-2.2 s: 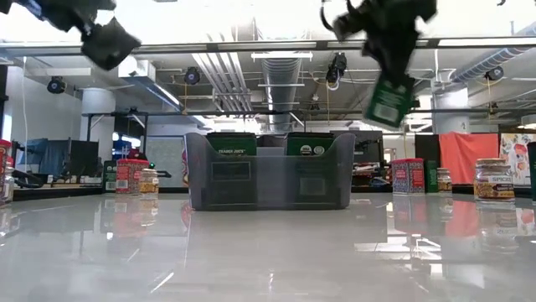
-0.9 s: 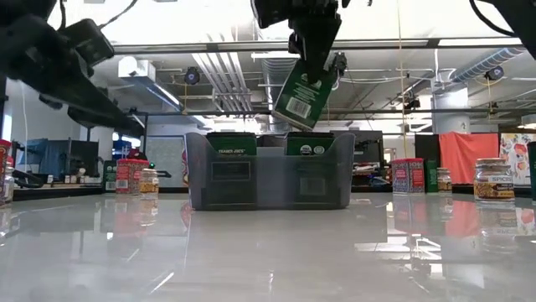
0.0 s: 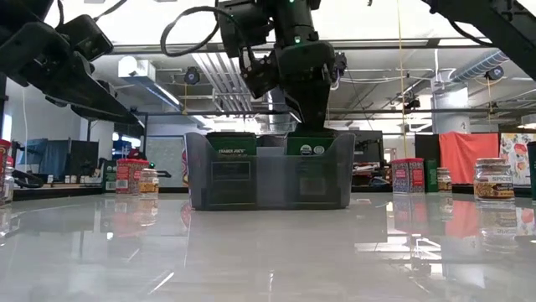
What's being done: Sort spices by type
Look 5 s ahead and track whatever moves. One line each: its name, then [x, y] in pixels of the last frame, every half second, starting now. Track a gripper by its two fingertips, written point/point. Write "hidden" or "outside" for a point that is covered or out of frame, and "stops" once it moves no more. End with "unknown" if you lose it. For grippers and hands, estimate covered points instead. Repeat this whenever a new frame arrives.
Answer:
robot's left gripper: [136, 122]/[124, 114] [132, 87]/[116, 74] [145, 48]/[130, 31] outside [160, 6]/outside [169, 33]/[153, 11] [172, 38]/[158, 17] [171, 34]/[157, 11] [162, 17]/outside [152, 14]/outside [147, 31]/[119, 6]
robot's right gripper: [322, 142]/[321, 144] [323, 142]/[321, 145] [319, 76]/[316, 84] [386, 32]/[384, 47] [500, 74]/[494, 78] outside/[515, 121] outside/[528, 127] outside outside outside outside

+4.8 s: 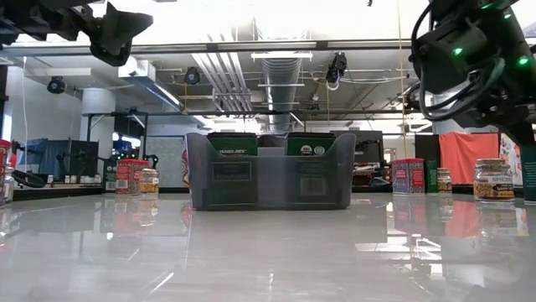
green spice tin: [532, 172] [518, 167] [424, 158] [378, 121] [332, 91] [312, 100] [310, 110] [309, 117] [311, 130] [308, 143] [305, 151]
robot's left gripper: [150, 17]/outside [144, 45]/[116, 24] [149, 27]/outside [135, 61]/[116, 28] [143, 55]/[122, 35] [148, 50]/[131, 39] [144, 47]/[126, 35] [142, 36]/[125, 21] [143, 48]/[127, 30] [146, 107]/[138, 88] [153, 136]/[146, 123]
robot's right gripper: outside [520, 145]/[506, 143] [429, 138]/[421, 137] [382, 106]/[376, 105] [342, 71]/[338, 71] [323, 86]/[320, 86] [323, 98]/[320, 98] [319, 105]/[316, 105] [323, 111]/[320, 111] [319, 124]/[317, 124] [315, 131]/[313, 131]

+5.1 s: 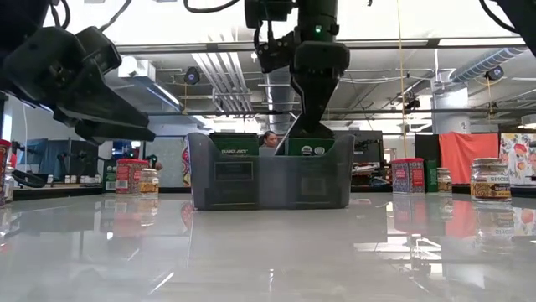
green spice tin: [304, 152] [306, 158] [307, 164] stops
robot's left gripper: [154, 139]/[147, 126] [155, 141]/[148, 131] [163, 141]/[160, 133] [165, 120]/[160, 109] [163, 110]/[155, 94] [161, 99]/[156, 77] [154, 94]/[150, 64] [146, 102]/[140, 73] [147, 100]/[136, 77] [140, 105]/[124, 89] [154, 95]/[139, 84]
robot's right gripper: [314, 131]/[312, 131] [318, 143]/[317, 143] [318, 143]/[317, 143] [310, 143]/[309, 143] [311, 143]/[309, 143] [304, 96]/[303, 98] [248, 1]/[255, 23] [234, 39]/[243, 50] [266, 112]/[270, 112] [282, 141]/[285, 137] [282, 108]/[285, 108]

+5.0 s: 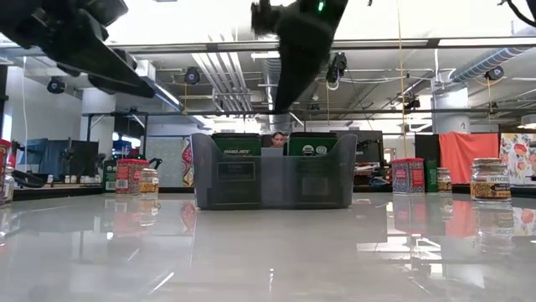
green spice tin: [426, 176] [426, 176] [426, 176] [426, 176] [426, 176] [426, 176] [426, 176] [426, 176] hidden hidden [379, 160]
robot's left gripper: [154, 95]/[139, 84] [184, 92]/[172, 85] [193, 70]/[179, 60] [191, 80]/[176, 71] [191, 79]/[176, 70] [191, 78]/[177, 67] [191, 79]/[177, 67] [197, 63]/[182, 54] [195, 67]/[181, 59] [195, 65]/[181, 58] [185, 79]/[169, 71]
robot's right gripper: [282, 108]/[285, 108] [345, 98]/[361, 94] [375, 144]/[390, 140] [390, 154]/[407, 148] [397, 157]/[413, 153] [384, 142]/[403, 138] [402, 155]/[418, 149] [406, 158]/[424, 152] [416, 169]/[431, 164] [418, 165]/[427, 162] [400, 158]/[406, 155]

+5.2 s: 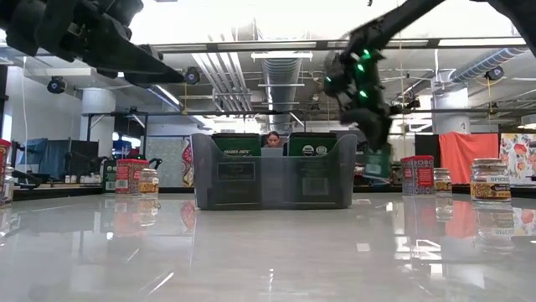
green spice tin: [379, 160] [307, 151] [273, 157] [271, 166] [270, 172] [270, 174] [269, 174] [269, 174] [268, 174] [249, 129] [233, 89]
robot's left gripper: [182, 80]/[166, 72] [177, 82]/[164, 72] [180, 79]/[169, 68] [191, 55]/[181, 40] [216, 78]/[216, 66] [246, 131]/[248, 127] [261, 143]/[261, 140] [258, 162]/[258, 160] [261, 161]/[262, 160] [252, 92]/[251, 88] [238, 83]/[237, 77]
robot's right gripper: [375, 148]/[381, 146] [311, 129]/[314, 129] [284, 147]/[284, 147] [270, 160]/[271, 159] [264, 135]/[265, 135] [303, 87]/[301, 91] [364, 95]/[359, 102] [369, 98]/[365, 105] [367, 97]/[363, 104] [367, 97]/[364, 104] [360, 92]/[357, 98]

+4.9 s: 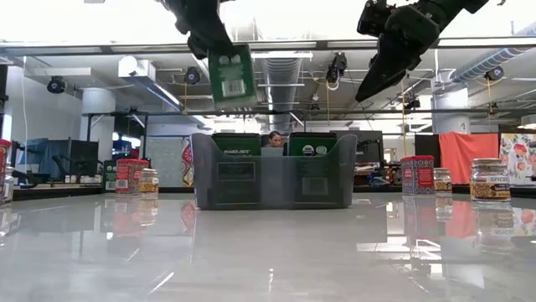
green spice tin: [232, 77] [237, 134] [238, 155] [237, 164] hidden hidden hidden hidden hidden hidden hidden
robot's left gripper: [235, 66]/[233, 59] [242, 120]/[242, 116] [246, 139]/[245, 135] [243, 148]/[242, 146] [239, 154]/[238, 151] [243, 139]/[241, 134] [217, 85]/[212, 77] [146, 115]/[151, 115] [126, 132]/[125, 136] [121, 139]/[113, 140] [121, 154]/[112, 153]
robot's right gripper: [360, 92]/[357, 99] [362, 91]/[359, 98] [369, 95]/[365, 102] [368, 95]/[365, 102] [368, 95]/[364, 102] [369, 95]/[364, 102] [350, 108]/[345, 114] [349, 105]/[340, 110] [350, 105]/[339, 110] [367, 115]/[356, 121] [373, 116]/[360, 122]

